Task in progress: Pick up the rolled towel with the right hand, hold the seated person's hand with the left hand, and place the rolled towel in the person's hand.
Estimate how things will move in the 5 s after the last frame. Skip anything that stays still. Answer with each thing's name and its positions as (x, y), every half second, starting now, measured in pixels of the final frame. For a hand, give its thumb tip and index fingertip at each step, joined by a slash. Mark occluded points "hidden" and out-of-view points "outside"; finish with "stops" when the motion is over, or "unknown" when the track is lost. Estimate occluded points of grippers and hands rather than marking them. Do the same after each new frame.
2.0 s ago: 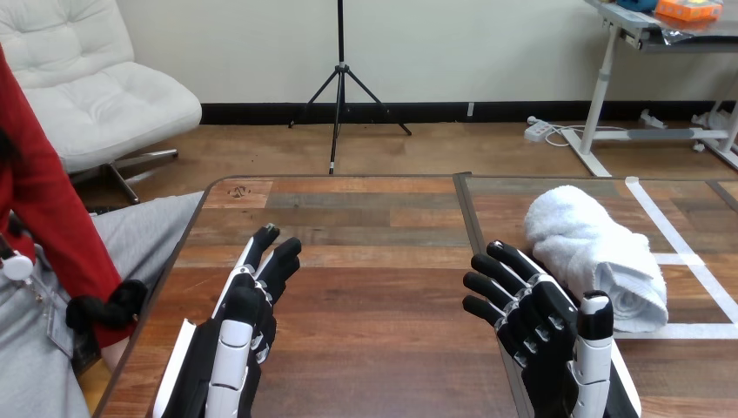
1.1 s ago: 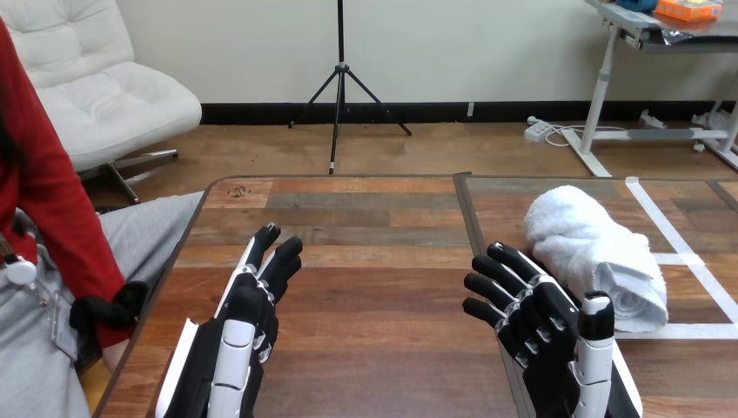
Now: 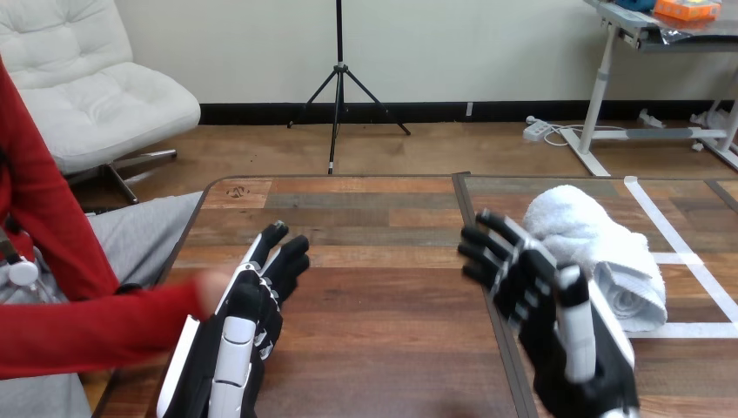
left robot hand: (248, 275)/(280, 223) (250, 276)/(286, 225) (250, 276)/(287, 225) (250, 276)/(287, 225) (251, 276)/(289, 225) (252, 276)/(292, 226) (252, 276)/(296, 224) (251, 277)/(299, 221) (250, 277)/(303, 218) (247, 277)/(307, 222) (245, 277)/(309, 224)
right robot hand: (568, 270)/(480, 215) (556, 217)/(485, 169) (548, 188)/(502, 144) (541, 159)/(519, 120) (547, 143)/(548, 107) (552, 133)/(580, 100) (550, 145)/(595, 111) (547, 163)/(604, 126) (545, 180)/(614, 140) (544, 201)/(617, 155) (542, 217)/(614, 160)
person's hand: (261, 272)/(256, 289) (319, 288)/(316, 303) stops

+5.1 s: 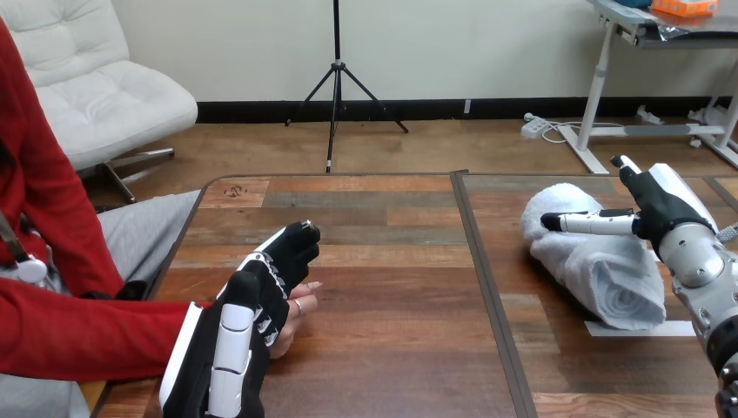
rolled white towel: (595, 257) (595, 257) (595, 257) (595, 257) (595, 257) (594, 257) (596, 266) (597, 274) (600, 276) (601, 279) (601, 283)
left robot hand: (244, 277)/(309, 224) (244, 277)/(312, 226) (244, 277)/(315, 229) (246, 276)/(316, 231) (255, 276)/(319, 234) (256, 276)/(322, 238) (256, 277)/(323, 237) (256, 277)/(325, 237) (252, 279)/(326, 233) stops
right robot hand: (542, 219)/(613, 161) (543, 227)/(613, 164) (539, 241)/(609, 179) (532, 254)/(600, 189) (532, 269)/(598, 201) (533, 278)/(598, 214) (539, 276)/(595, 218) (544, 274)/(592, 222) (548, 281)/(587, 223) (549, 285)/(584, 224) (550, 288)/(581, 226)

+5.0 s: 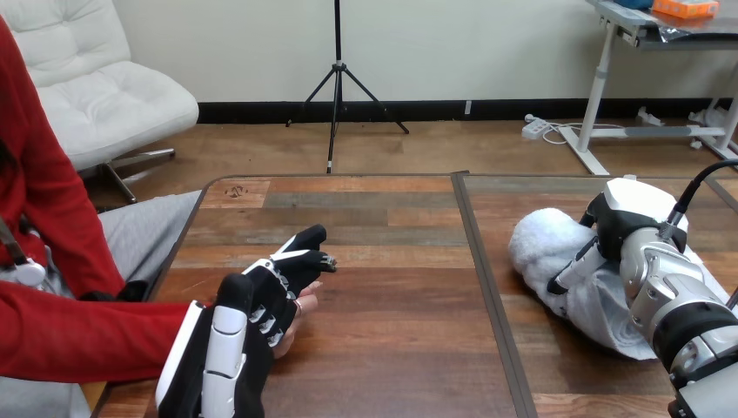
rolled white towel: (601, 283) (601, 283) (601, 283) (594, 282) (582, 280) (569, 275) (558, 267) (550, 249) (550, 220) (544, 198) (539, 176)
left robot hand: (236, 279)/(322, 230) (232, 279)/(318, 229) (229, 277)/(315, 227) (225, 276)/(312, 227) (221, 274)/(307, 227) (213, 272)/(296, 227) (211, 268)/(286, 229) (210, 256)/(273, 229) (212, 244)/(258, 217) (238, 256)/(247, 199) (264, 268)/(235, 181)
right robot hand: (550, 288)/(581, 226) (552, 288)/(580, 227) (552, 289)/(580, 227) (547, 284)/(577, 227) (538, 278)/(572, 227) (529, 269)/(569, 223) (522, 259)/(565, 218) (521, 241)/(564, 204) (522, 215)/(568, 176) (517, 199)/(564, 152) (513, 182)/(559, 128)

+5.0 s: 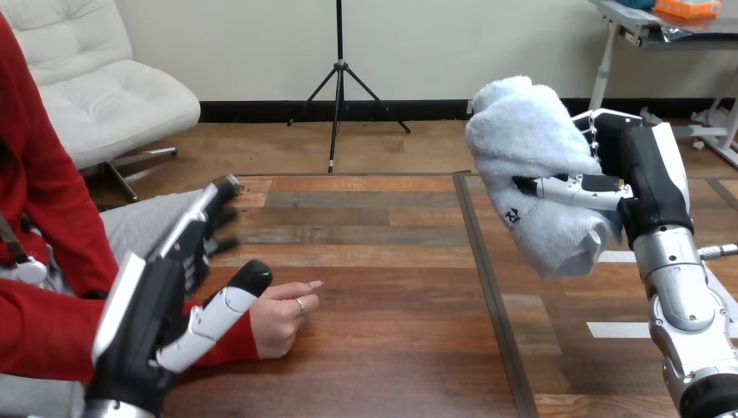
left robot hand: (264, 268)/(235, 181) (271, 262)/(223, 159) (285, 266)/(228, 155) (307, 287)/(238, 161) (309, 312)/(252, 181) (304, 332)/(257, 211) (295, 336)/(252, 221) (287, 335)/(244, 221) (277, 338)/(236, 225) (268, 350)/(234, 242) (265, 359)/(236, 256)

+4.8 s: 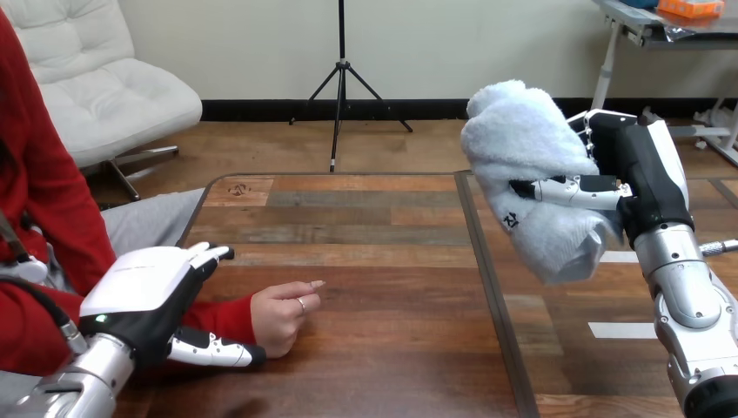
left robot hand: (264, 357)/(233, 253) (267, 363)/(241, 261) (265, 369)/(246, 269) (260, 376)/(247, 276) (257, 381)/(247, 281) (254, 377)/(246, 282) (247, 370)/(241, 282) (241, 365)/(238, 282) (235, 361)/(235, 283) (233, 359)/(233, 282) (242, 361)/(233, 278)
right robot hand: (510, 186)/(557, 129) (512, 184)/(559, 128) (513, 184)/(560, 127) (513, 184)/(560, 127) (513, 183)/(560, 126) (512, 181)/(561, 125) (513, 181)/(561, 125) (513, 180)/(562, 123) (513, 177)/(562, 120) stops
person's hand: (324, 283)/(318, 299) (323, 283)/(317, 299) (323, 284)/(317, 299) (323, 284)/(318, 300) (324, 284)/(319, 300) (326, 285)/(320, 301) (327, 286)/(320, 302) (330, 288)/(322, 304) (336, 294)/(327, 308) (341, 299)/(331, 312) (342, 302)/(332, 315)

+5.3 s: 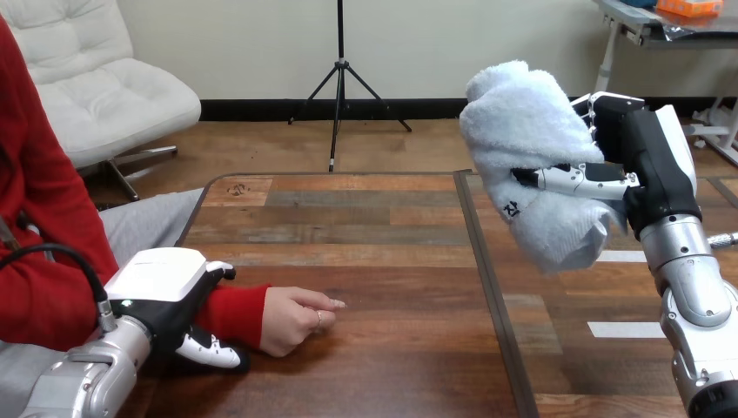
left robot hand: (247, 363)/(233, 275) (252, 365)/(238, 275) (254, 363)/(245, 278) (251, 358)/(253, 285) (245, 353)/(253, 290) (244, 352)/(252, 291) (245, 352)/(251, 291) (245, 350)/(251, 290) stops
person's hand: (344, 304)/(333, 316) (344, 304)/(334, 316) (345, 304)/(335, 316) (346, 304)/(335, 317) (345, 305)/(335, 318) (345, 305)/(336, 318) (347, 306)/(336, 315) (351, 310)/(338, 309) (355, 313)/(340, 304) stops

